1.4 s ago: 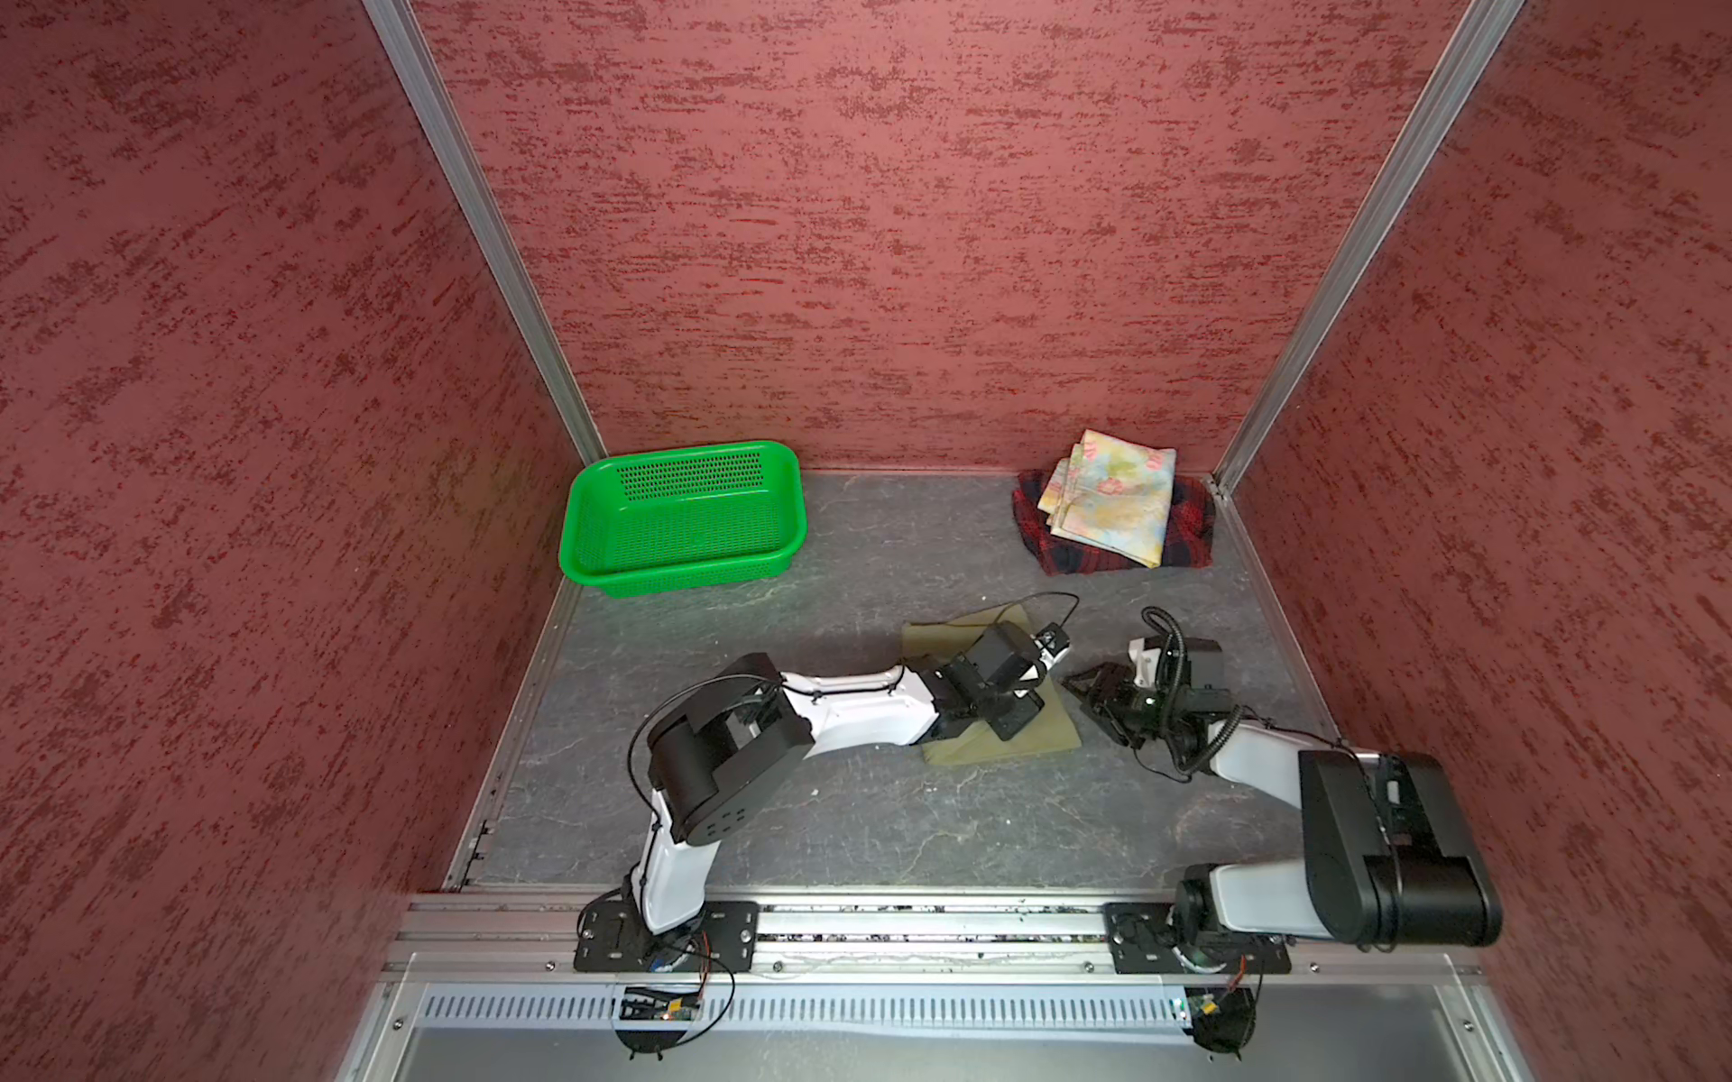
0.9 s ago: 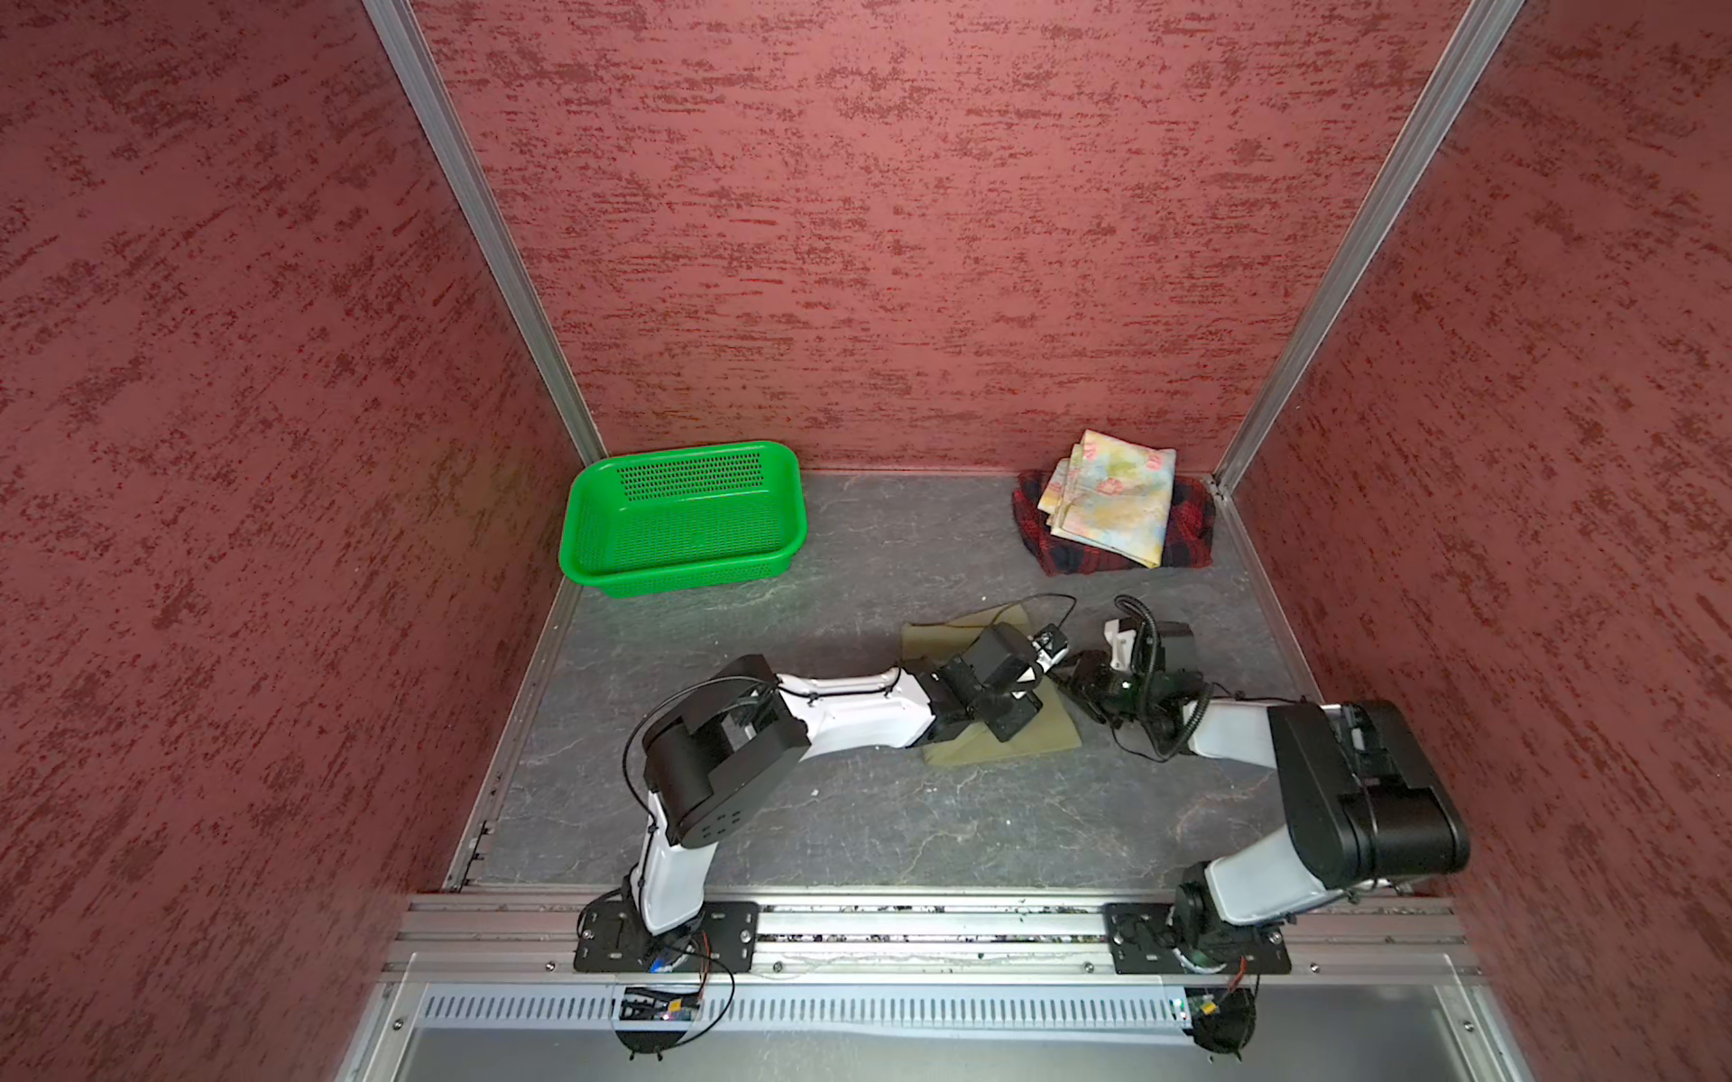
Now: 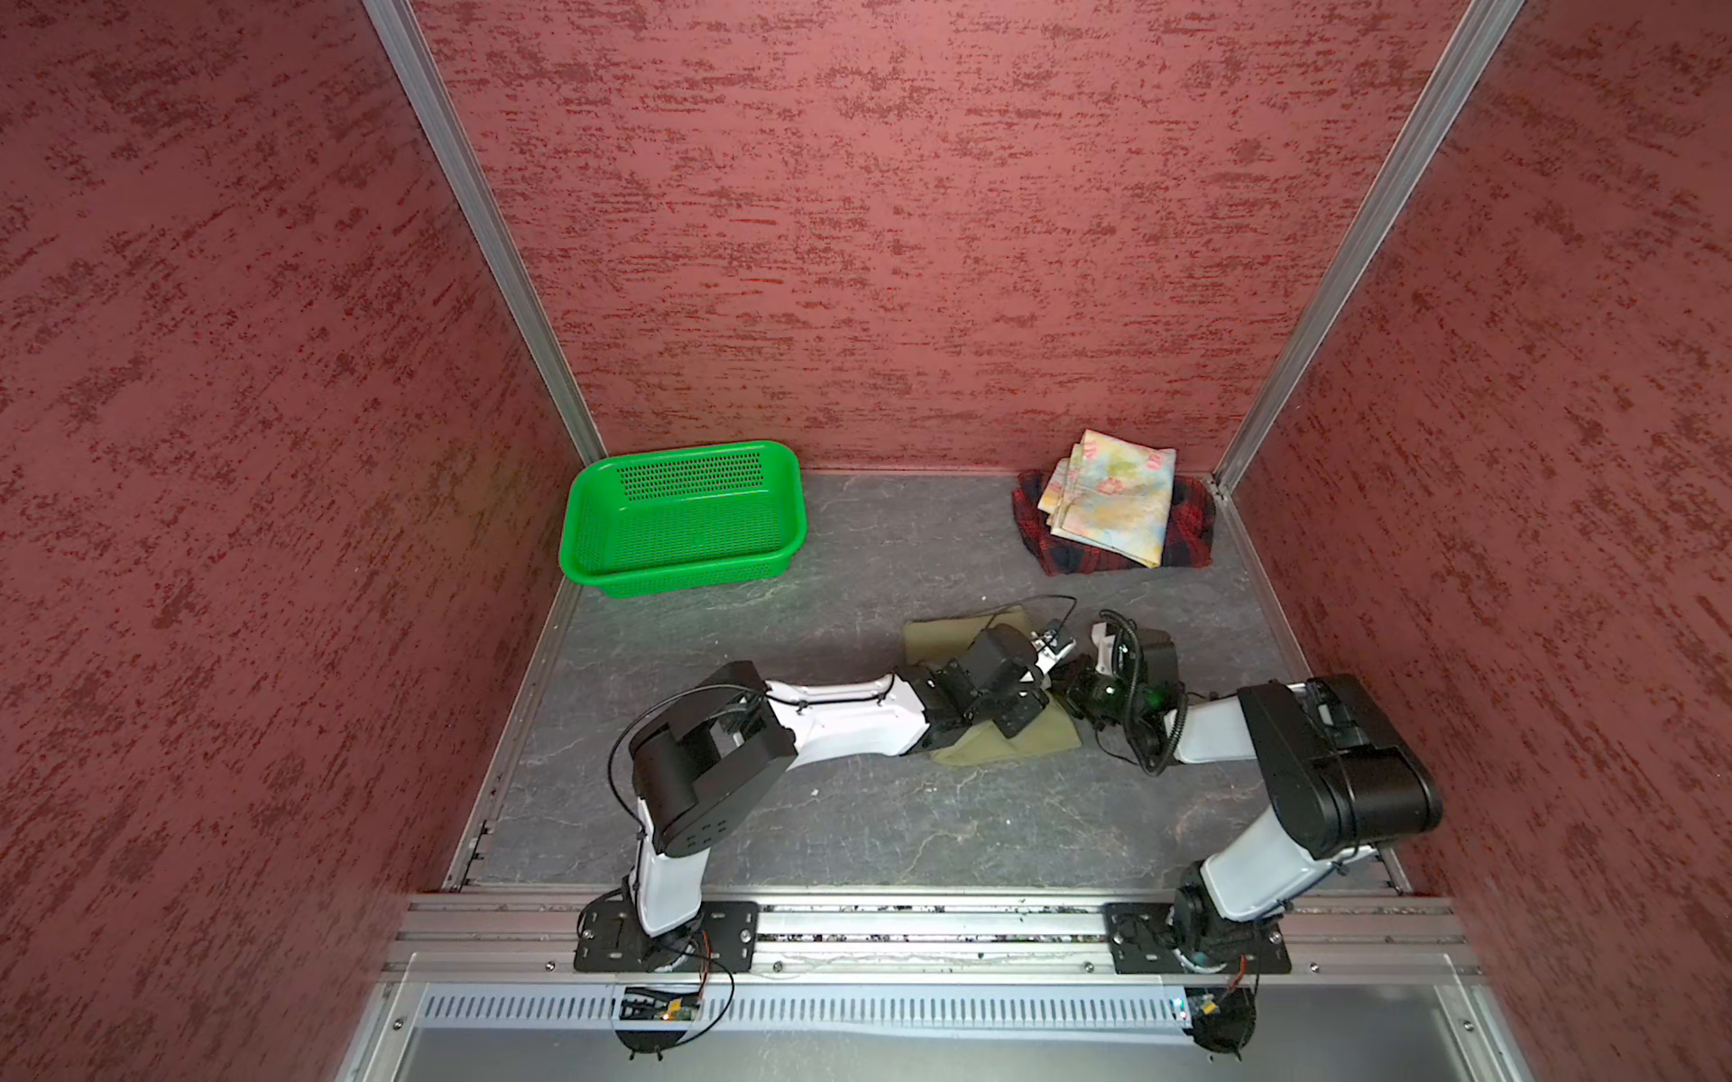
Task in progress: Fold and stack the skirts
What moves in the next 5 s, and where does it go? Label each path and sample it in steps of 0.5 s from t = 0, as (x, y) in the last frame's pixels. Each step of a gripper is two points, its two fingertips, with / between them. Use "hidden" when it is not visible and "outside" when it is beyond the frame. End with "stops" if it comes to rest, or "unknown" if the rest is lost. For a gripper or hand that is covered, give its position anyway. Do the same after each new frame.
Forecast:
olive green skirt: (991, 687) (993, 692) (996, 695) (1000, 699) (1003, 703) (1009, 712) (1016, 723) (1014, 714) (1009, 701) (1004, 687) (998, 670)
robot's left gripper: (1036, 678)/(1037, 680) (1052, 688)/(1053, 689) (1055, 684)/(1056, 685) (1050, 681)/(1051, 682) (1059, 714)/(1060, 716) (1061, 723)/(1068, 730) (1031, 660)/(1072, 700) (904, 689)/(949, 697) (927, 688)/(958, 690) (933, 650)/(956, 648) (921, 625)/(947, 621)
robot's right gripper: (1037, 676)/(1040, 679) (1037, 676)/(1040, 680) (1036, 673)/(1041, 681) (1041, 663)/(1055, 684) (1043, 654)/(1054, 680) (1044, 652)/(1058, 681) (1047, 629)/(1075, 666) (1049, 645)/(1087, 672) (1026, 644)/(1069, 660) (1010, 639)/(1052, 649) (995, 619)/(1033, 626)

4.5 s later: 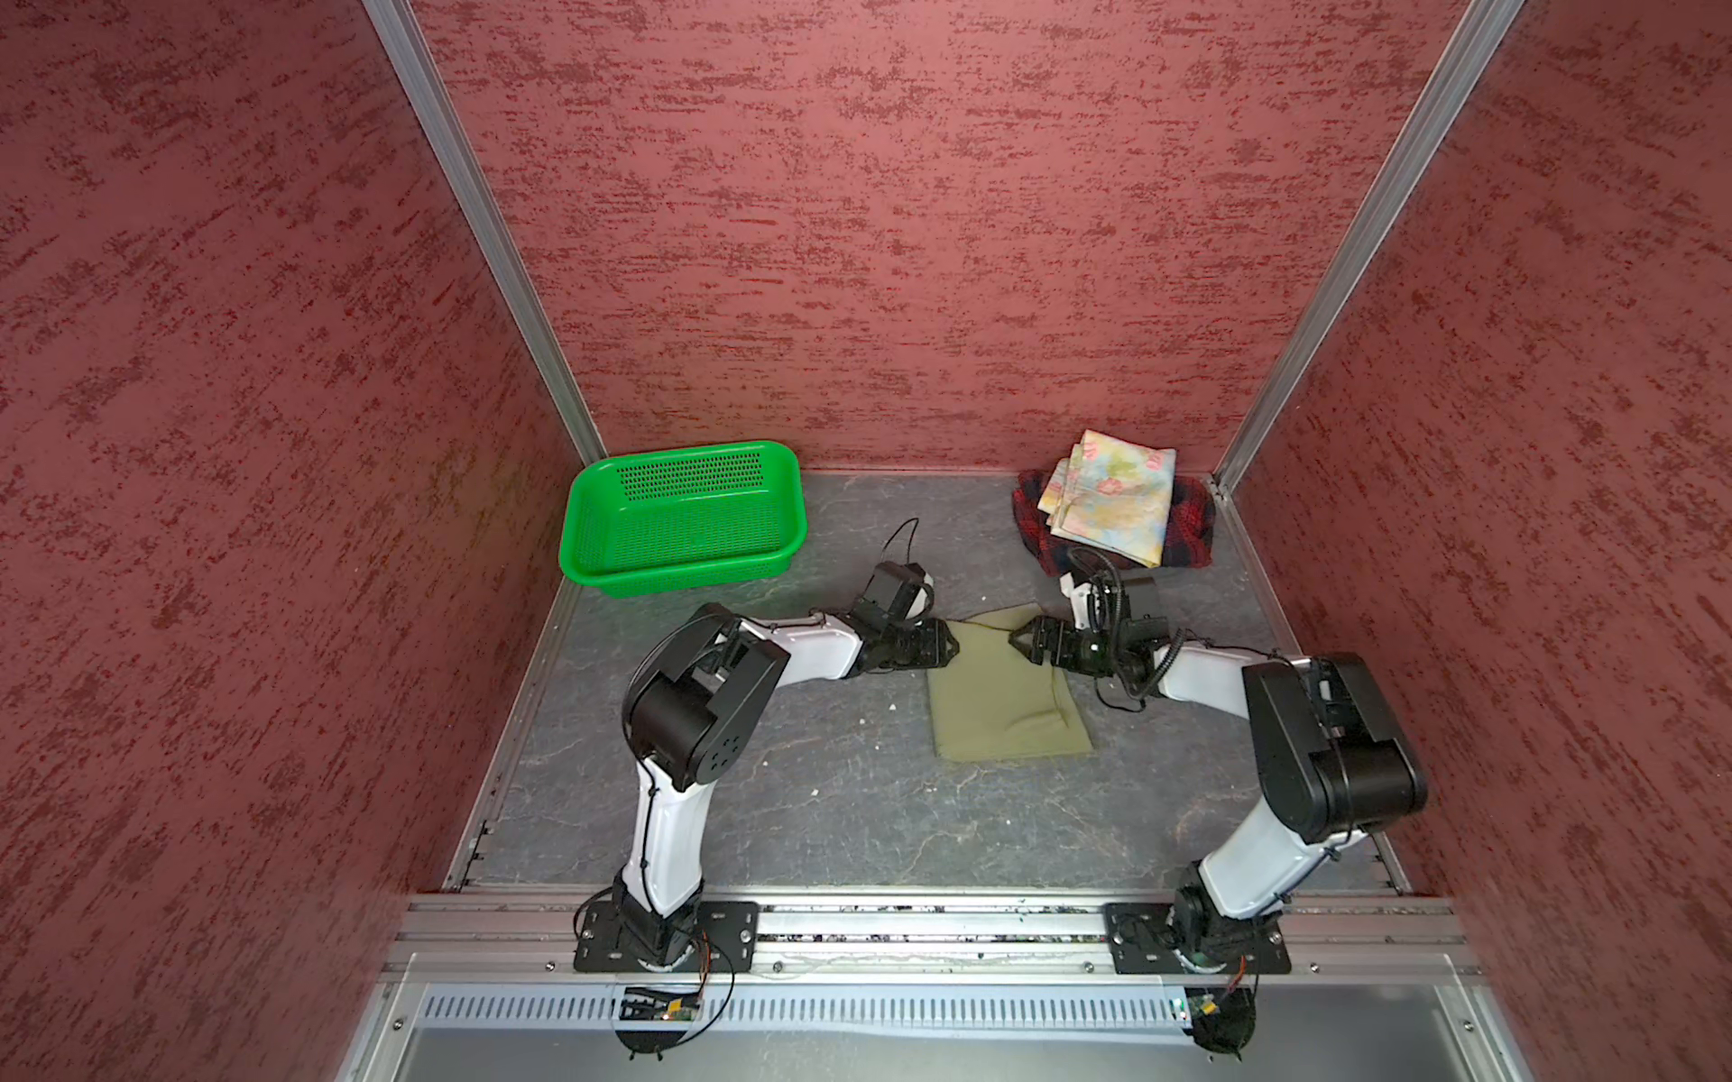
olive green skirt: (1004, 687) (998, 670) (991, 653) (985, 636) (1024, 535) (1068, 484) (1108, 481) (1109, 495) stops
robot's left gripper: (933, 650)/(956, 649) (921, 625)/(947, 621) (923, 621)/(949, 616) (895, 628)/(929, 618) (890, 586)/(922, 576) (889, 590)/(921, 579) (903, 593)/(935, 583) (841, 538)/(897, 531) (618, 615)/(689, 589) (649, 638)/(713, 625) (670, 610)/(733, 603)
robot's right gripper: (1010, 639)/(1052, 649) (995, 619)/(1033, 626) (990, 614)/(1006, 617) (998, 588)/(1002, 589) (1013, 489)/(1017, 489) (1087, 419)/(1091, 419) (1140, 461)/(1144, 463) (1153, 419)/(1211, 435) (1183, 554)/(1256, 573) (1157, 615)/(1222, 634) (1142, 610)/(1207, 625)

